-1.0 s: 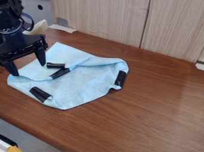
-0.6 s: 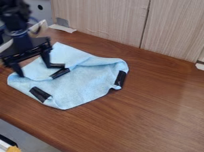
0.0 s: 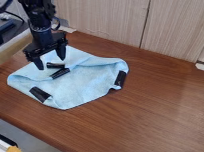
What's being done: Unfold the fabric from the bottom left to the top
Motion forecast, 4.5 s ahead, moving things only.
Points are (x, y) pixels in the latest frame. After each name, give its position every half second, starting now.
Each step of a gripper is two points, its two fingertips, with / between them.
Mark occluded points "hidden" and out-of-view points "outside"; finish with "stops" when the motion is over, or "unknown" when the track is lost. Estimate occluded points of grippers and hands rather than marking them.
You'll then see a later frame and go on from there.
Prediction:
light blue cloth with black tape: (69, 77) (69, 77) (69, 79) (70, 79) (73, 77) (75, 76) (76, 78) (77, 78) (77, 77) (78, 76)
black robot gripper: (42, 70)/(63, 60) (50, 70)/(63, 65) (54, 70)/(60, 67) (64, 62)/(67, 61) (78, 49)/(82, 48) (90, 40)/(95, 39) (93, 46)/(98, 44) (91, 52)/(104, 46) (84, 45)/(102, 38) (78, 38)/(98, 29)

